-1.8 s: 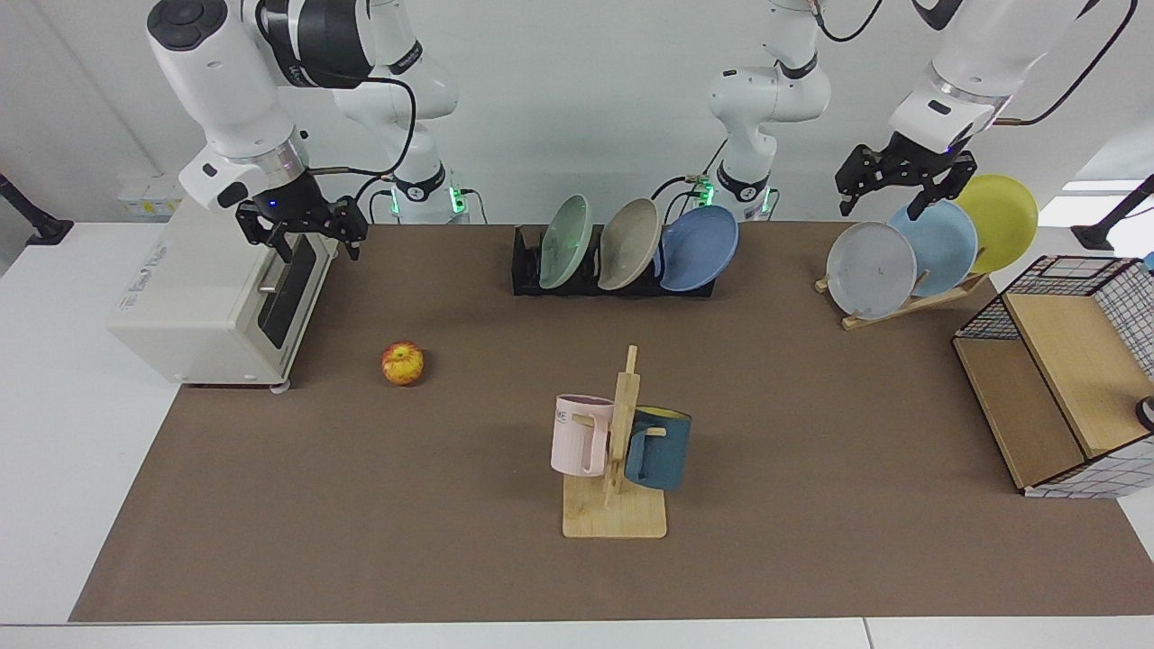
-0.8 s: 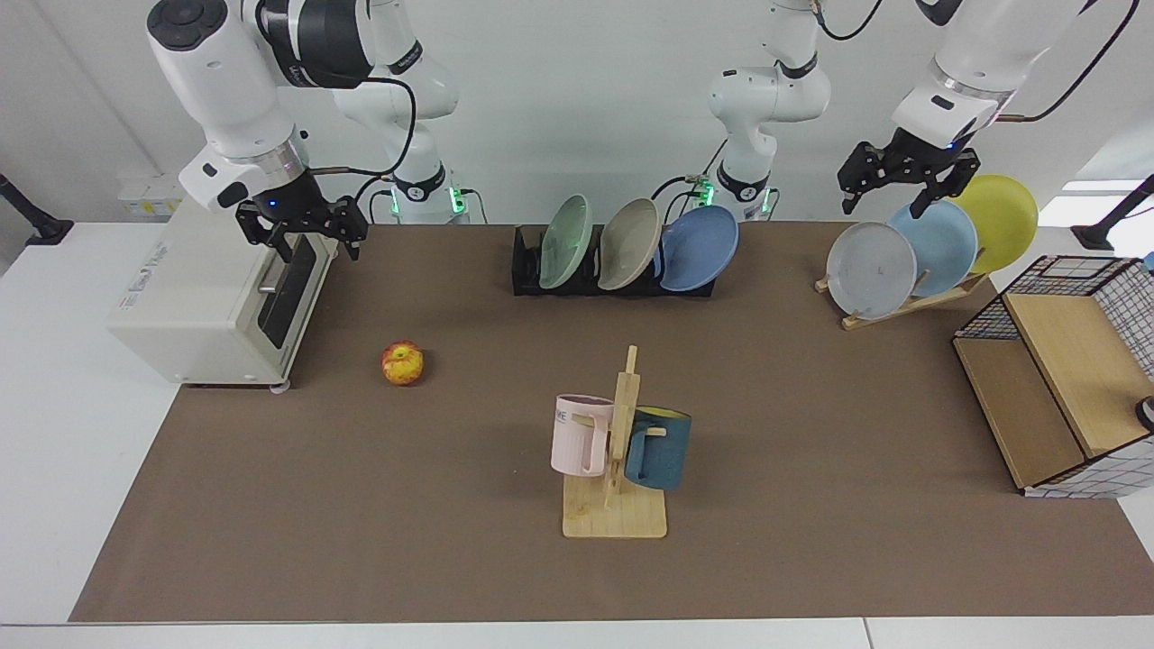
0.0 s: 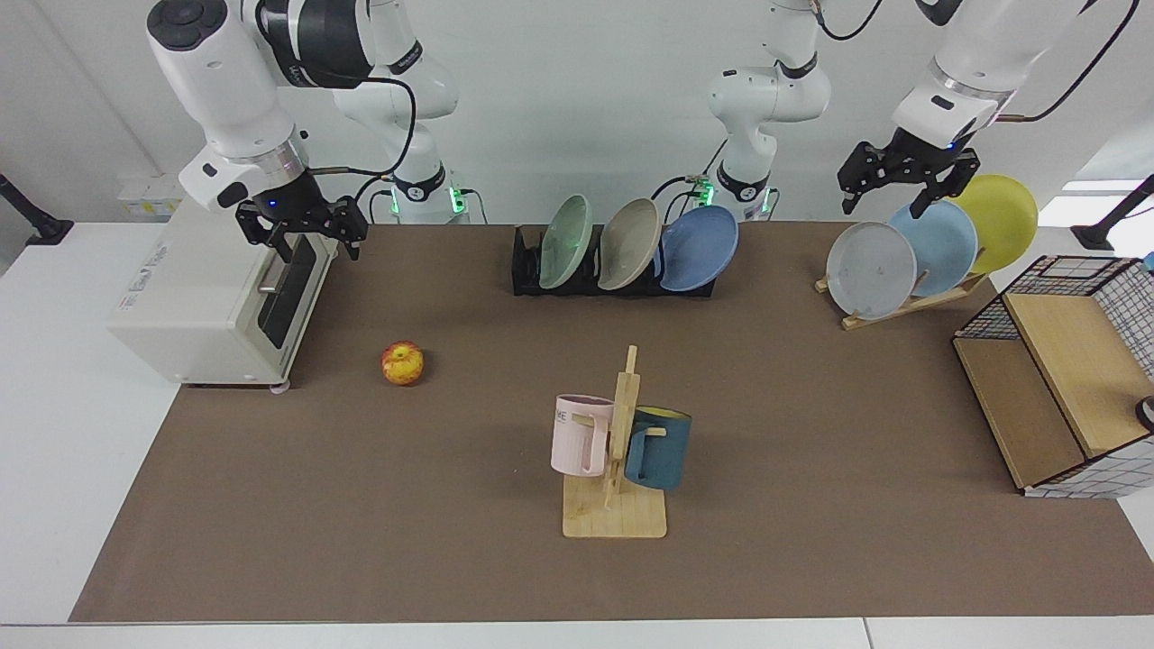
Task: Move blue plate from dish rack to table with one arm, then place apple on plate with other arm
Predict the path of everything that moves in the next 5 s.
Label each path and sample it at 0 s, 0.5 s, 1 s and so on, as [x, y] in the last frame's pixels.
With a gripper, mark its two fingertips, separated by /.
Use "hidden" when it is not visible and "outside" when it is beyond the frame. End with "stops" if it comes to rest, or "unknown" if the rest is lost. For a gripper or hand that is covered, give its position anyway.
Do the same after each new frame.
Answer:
blue plate: [696, 249] [696, 249] [696, 249] [696, 249] [696, 249] [696, 249] [696, 249] [696, 249] [701, 245] [720, 230] [743, 228]
robot's left gripper: [850, 211]/[913, 214] [850, 211]/[913, 214] [850, 211]/[913, 214] [848, 205]/[911, 209] [812, 205]/[870, 210] [755, 214]/[805, 221] [728, 229]/[770, 236] [724, 234]/[753, 239] [732, 237]/[740, 238] [768, 222]/[770, 222] [801, 218]/[804, 218]
robot's right gripper: [294, 262]/[355, 259] [292, 262]/[353, 259] [295, 261]/[356, 260] [299, 261]/[359, 260] [299, 261]/[360, 260] [320, 281]/[380, 281] [341, 335]/[399, 334] [368, 357]/[419, 356] [376, 368]/[425, 367] [382, 383]/[430, 382] [383, 381]/[430, 380]

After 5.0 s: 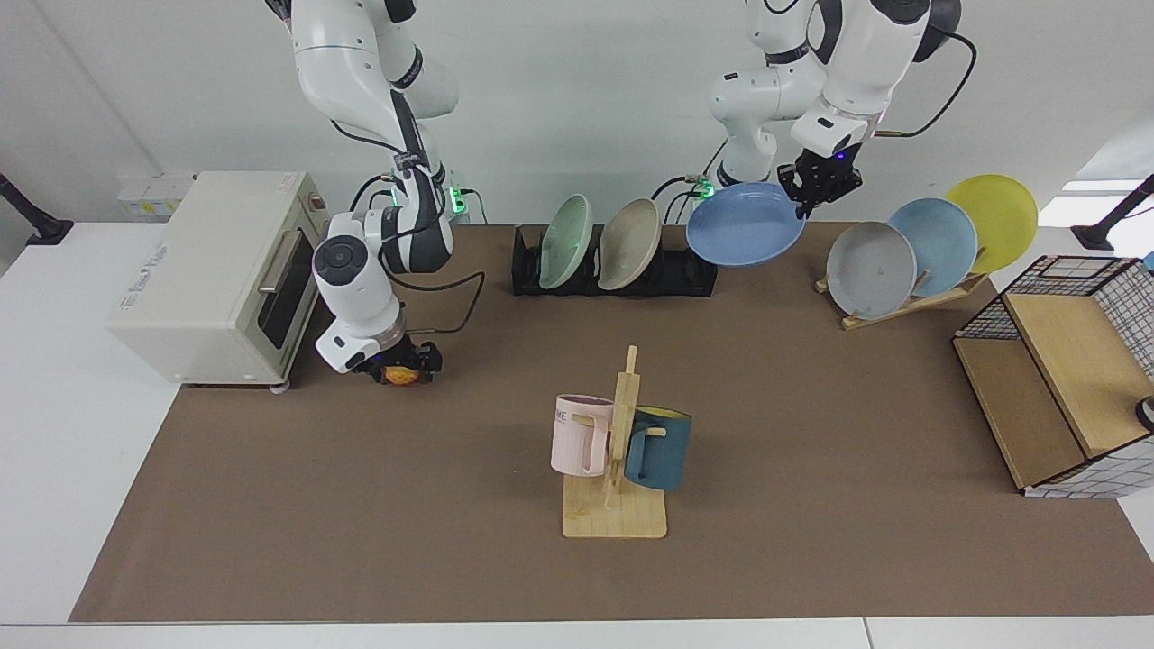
blue plate: [745, 224] [730, 274] [704, 323] [633, 361] [618, 364] stops
red and yellow apple: [402, 362] [401, 361] [398, 356] [382, 328] [381, 300] [434, 291] [486, 278] [542, 268] [594, 280] [619, 309] [624, 340]
robot's left gripper: [801, 215]/[803, 215] [793, 273]/[795, 274] [763, 319]/[765, 320] [681, 365]/[684, 365] [664, 364]/[671, 364] [655, 349]/[698, 355] [740, 299]/[795, 302] [792, 228]/[853, 235] [804, 233]/[868, 240] [810, 235]/[875, 241] [815, 233]/[879, 240]
robot's right gripper: [383, 381]/[430, 380] [389, 379]/[427, 378] [386, 373]/[424, 372] [367, 342]/[409, 341] [360, 318]/[404, 317] [422, 307]/[465, 308] [463, 295]/[505, 297] [523, 277]/[564, 281] [578, 286]/[620, 292] [605, 326]/[643, 332] [610, 351]/[647, 357]

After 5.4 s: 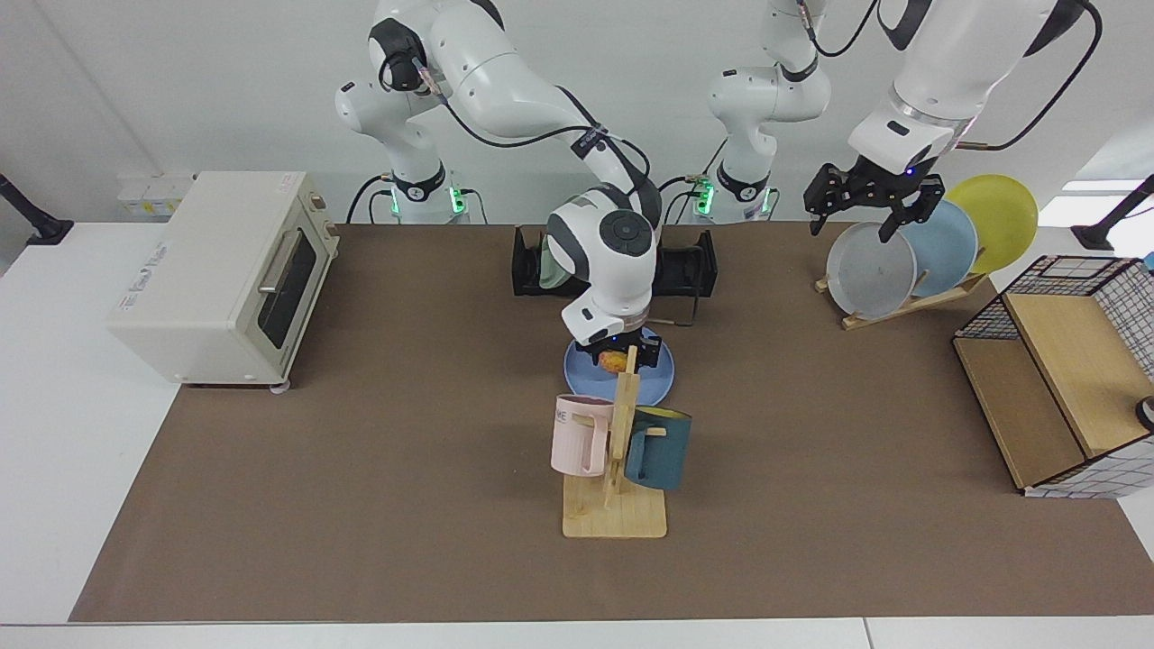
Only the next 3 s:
robot's right gripper: [599, 365]/[635, 373] [599, 360]/[638, 368] [593, 339]/[642, 349] [539, 336]/[595, 337] [417, 329]/[477, 324] [330, 308]/[394, 302] [303, 295]/[367, 289]

